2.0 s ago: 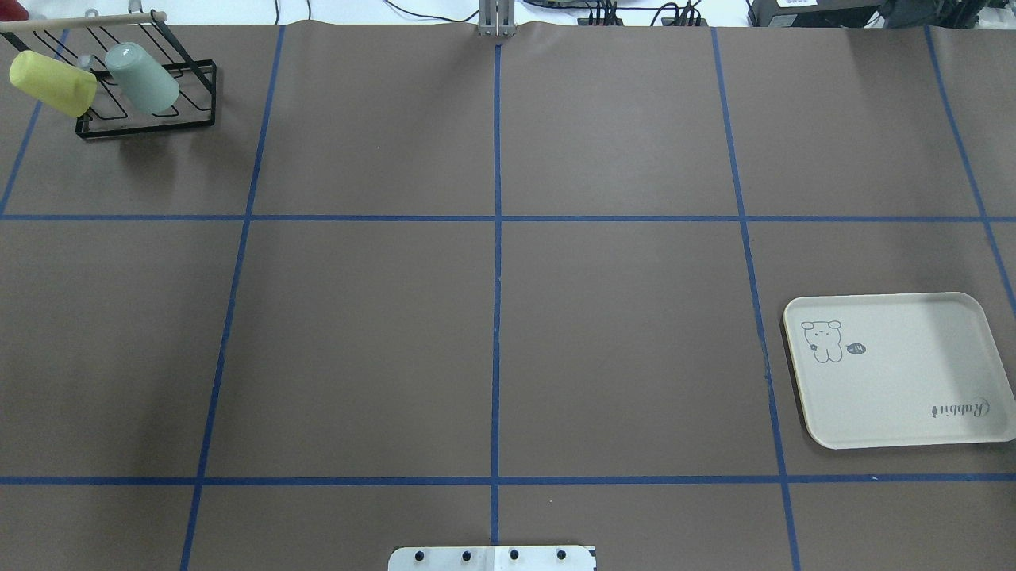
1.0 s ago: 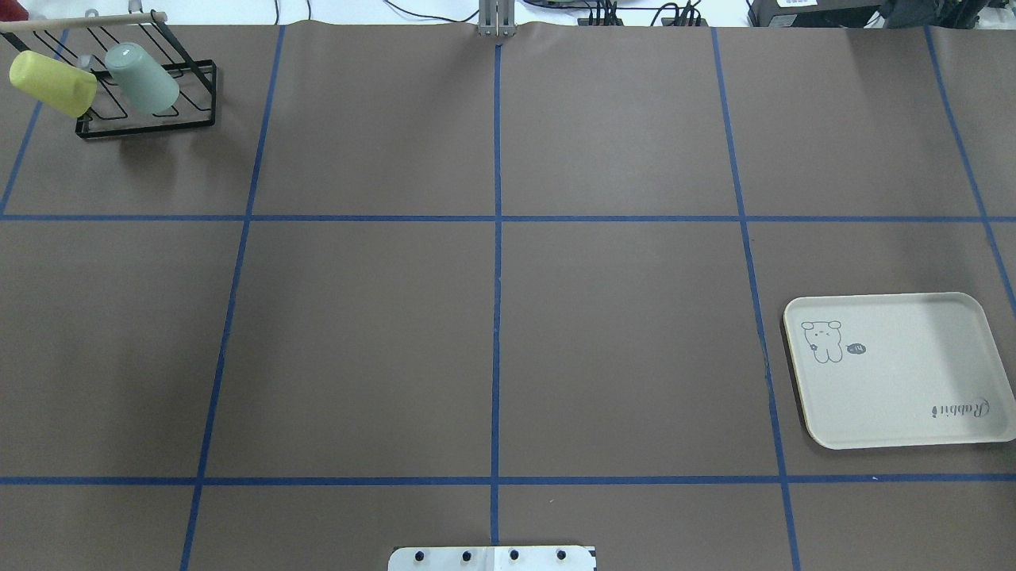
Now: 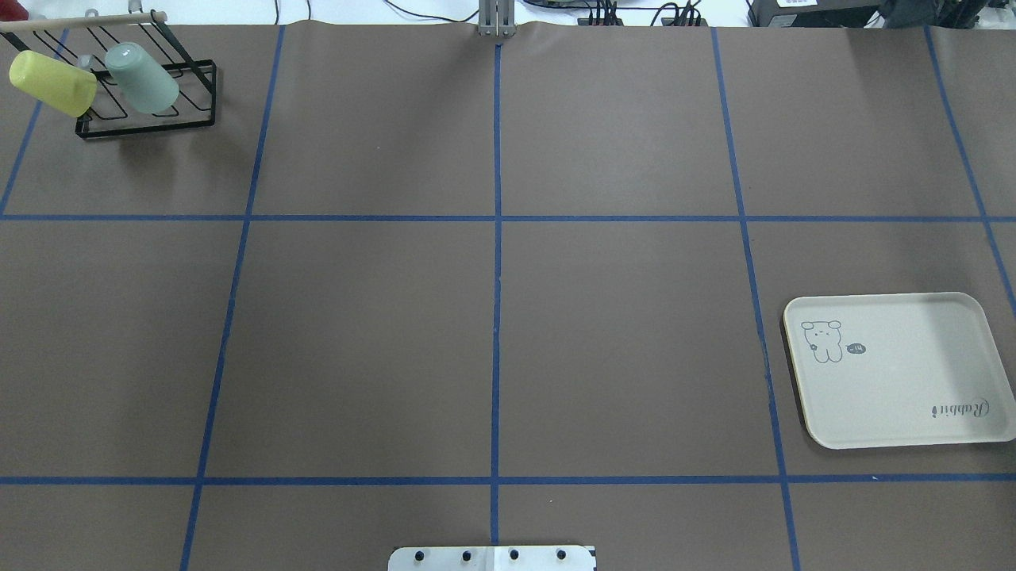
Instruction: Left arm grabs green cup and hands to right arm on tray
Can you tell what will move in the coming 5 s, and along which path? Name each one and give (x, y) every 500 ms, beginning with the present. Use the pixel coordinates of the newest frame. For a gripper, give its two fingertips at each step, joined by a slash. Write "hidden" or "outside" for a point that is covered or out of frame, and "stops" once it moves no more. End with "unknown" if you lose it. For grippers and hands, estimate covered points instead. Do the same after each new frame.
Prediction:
robot's left gripper: outside outside outside/(6, 107) (7, 103)/(79, 102) (49, 103)/(117, 95) (77, 111)/(141, 102) (94, 98)/(155, 90) (104, 82)/(165, 75) (101, 85)/(162, 78) (99, 79)/(161, 74) (102, 67)/(165, 64)

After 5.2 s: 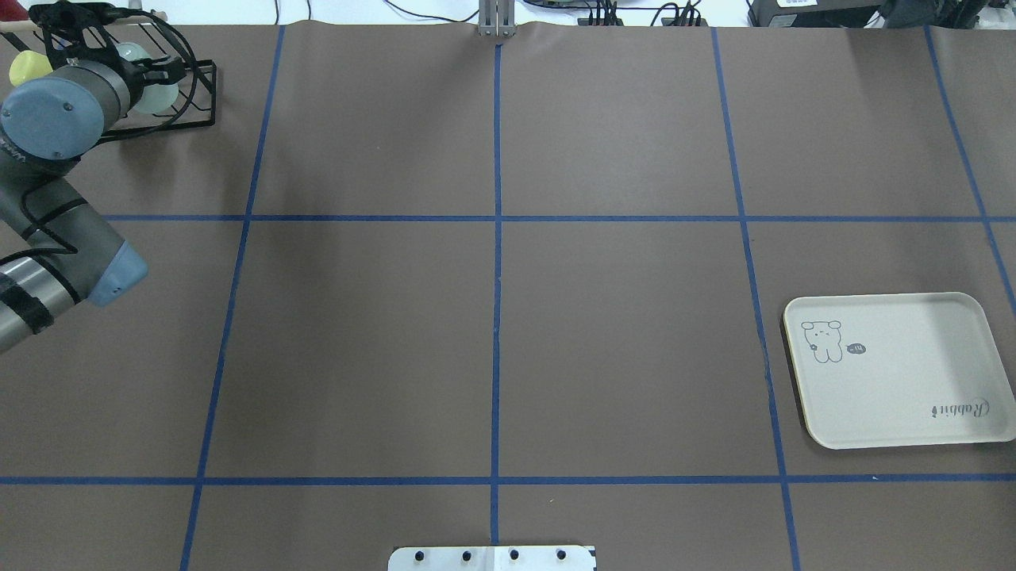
pale green cup: (141, 76) (141, 76) (141, 77) (140, 78) (140, 78) (140, 78) (139, 74) (137, 66) (136, 56) (129, 47) (103, 24)
robot's left gripper: (104, 66)/(167, 63) (105, 65)/(166, 62) (99, 58)/(152, 55) (99, 55)/(152, 52) (104, 52)/(152, 49) (105, 53)/(151, 50) (107, 50)/(149, 48) (99, 36)/(142, 33) (97, 21)/(140, 18) (90, 13)/(133, 10) outside

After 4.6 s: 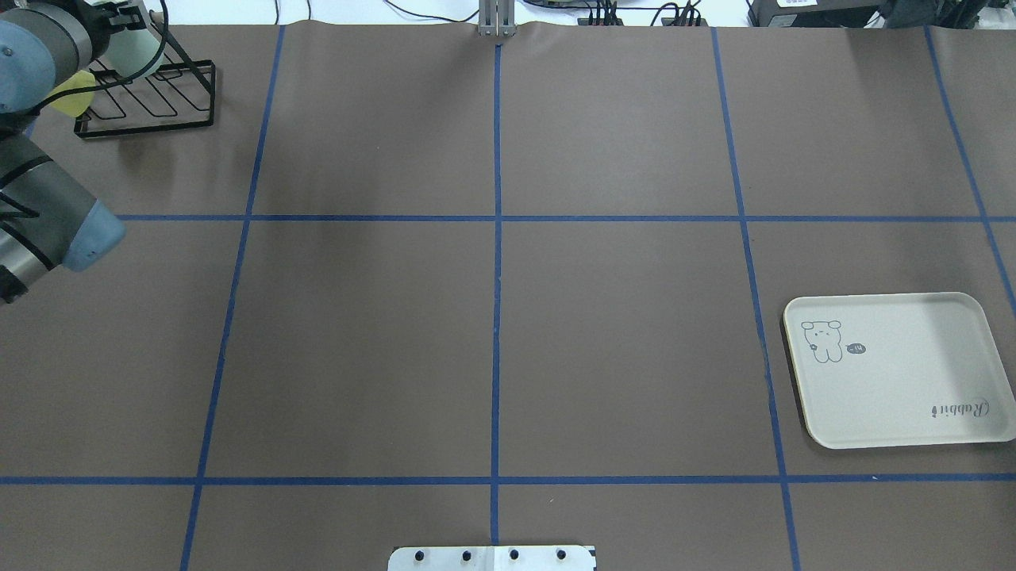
pale green cup: (127, 44) (96, 18) (106, 9) (121, 2) (195, 16) (255, 44) (302, 72) (340, 94) (378, 116) (408, 128) (431, 140)
robot's left gripper: (85, 11)/(129, 7) outside outside outside (158, 5)/outside (219, 43)/(237, 3) (283, 94)/(296, 52) (325, 116)/(332, 68) (358, 144)/(358, 88) (385, 164)/(382, 105) (413, 175)/(408, 115)
robot's right gripper: outside outside outside outside outside (921, 82)/(977, 91) (779, 83)/(822, 106) (684, 75)/(722, 111) (613, 101)/(644, 140) (574, 143)/(601, 177) (541, 179)/(564, 209)

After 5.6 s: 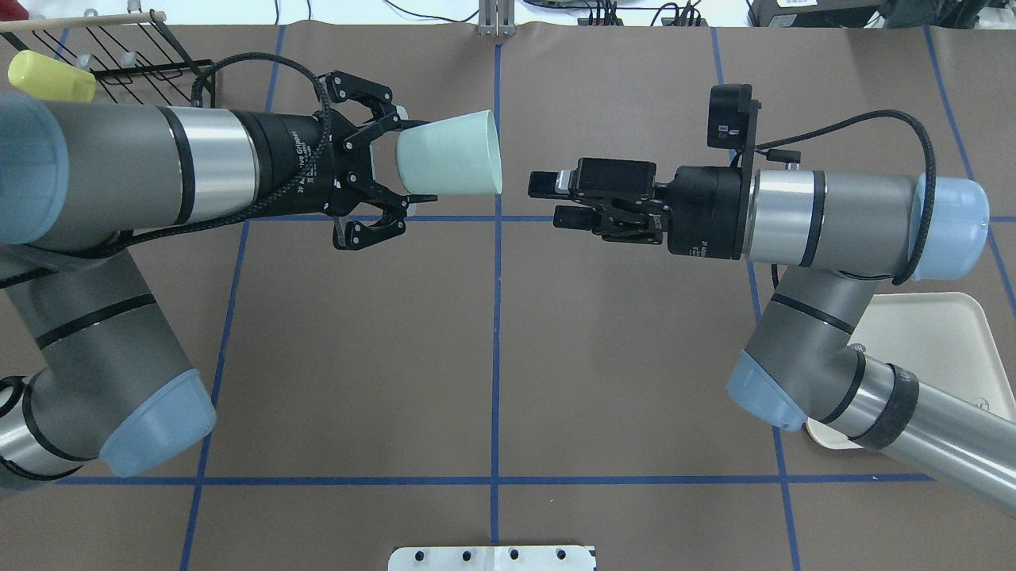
pale green cup: (451, 155) (463, 171) (470, 181) (477, 190) (483, 200) (489, 210) (494, 215) (495, 217) (495, 216) (495, 212) (505, 202)
robot's left gripper: (429, 195)/(425, 135) (440, 209)/(436, 149) (447, 222)/(443, 162) (456, 235)/(453, 175) (460, 240)/(457, 179) (465, 248)/(462, 187) (470, 253)/(468, 193) (471, 254)/(468, 193) (470, 255)/(468, 194) (462, 271)/(460, 182) (455, 274)/(456, 185)
robot's right gripper: (529, 187)/(551, 215) (528, 188)/(551, 216) (526, 192)/(548, 218) (522, 198)/(544, 223) (518, 204)/(539, 227) (511, 208)/(529, 226) (507, 208)/(522, 223) (510, 213)/(515, 218) stops

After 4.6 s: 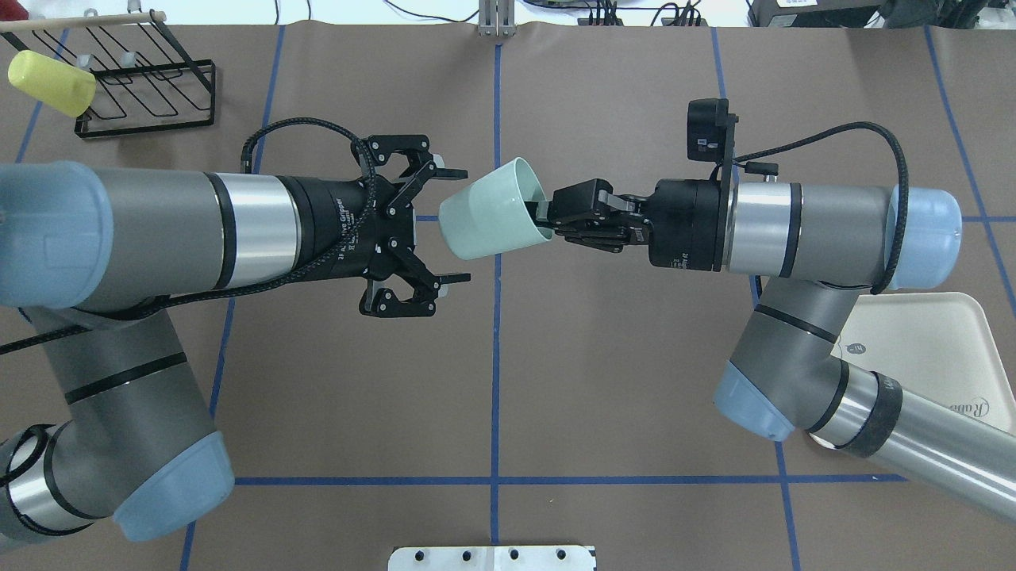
pale green cup: (495, 211) (508, 199) (549, 174) (611, 141) (703, 121) (794, 148) (851, 193) (888, 213) (936, 238) (947, 261) (941, 287)
robot's left gripper: (461, 272)/(459, 182) (452, 274)/(454, 186) (435, 268)/(446, 184) (375, 244)/(408, 180) (323, 207)/(366, 155) (292, 200)/(338, 153) (282, 204)/(329, 158) (280, 205)/(326, 159) (277, 207)/(323, 161) (272, 209)/(319, 163) (271, 211)/(317, 166)
robot's right gripper: (512, 214)/(513, 216) (520, 204)/(521, 205) (557, 177)/(558, 178) (624, 143)/(625, 144) (714, 118)/(716, 118) (801, 141)/(803, 141) (865, 203)/(867, 203) (897, 216)/(899, 216) (949, 228)/(951, 228) (961, 248)/(963, 247) (961, 282)/(964, 281)

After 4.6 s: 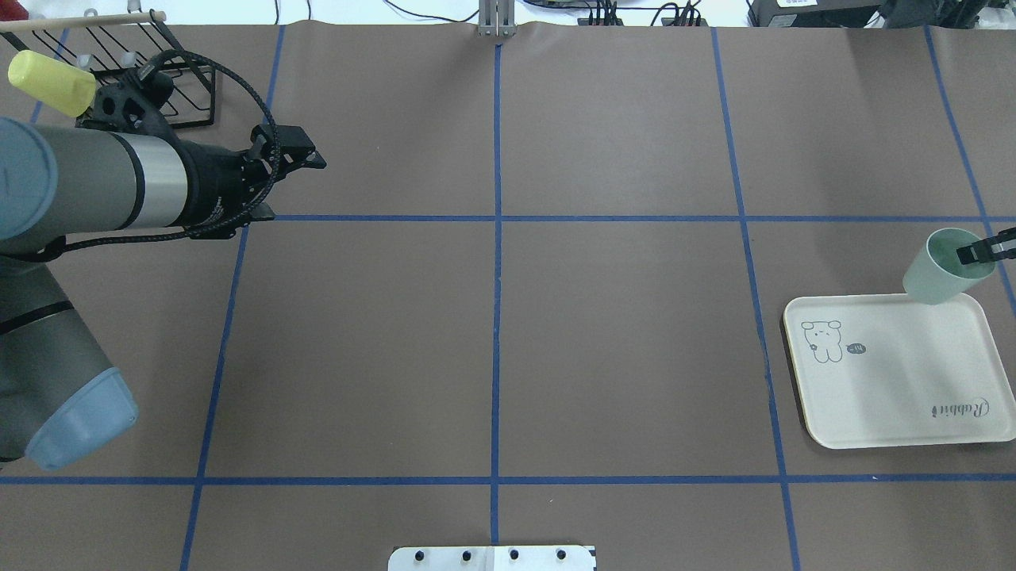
pale green cup: (948, 266) (939, 293) (929, 320) (927, 334) (926, 343) (922, 343) stops
robot's left gripper: (271, 210)/(317, 164) (271, 212)/(317, 166) (268, 214)/(314, 169) (267, 216)/(313, 170) (267, 215)/(313, 170) (266, 215)/(312, 170) (266, 216)/(312, 171) (218, 209)/(273, 180) (112, 193)/(178, 188) (26, 192)/(98, 196) outside/(70, 185)
robot's right gripper: (959, 256)/(961, 255) (957, 288)/(960, 287) (938, 309)/(941, 308) (931, 323)/(934, 322) (923, 330)/(935, 325) (912, 331)/(959, 311) (934, 308)/(989, 288) (961, 283)/outside (991, 259)/outside (1005, 250)/outside outside

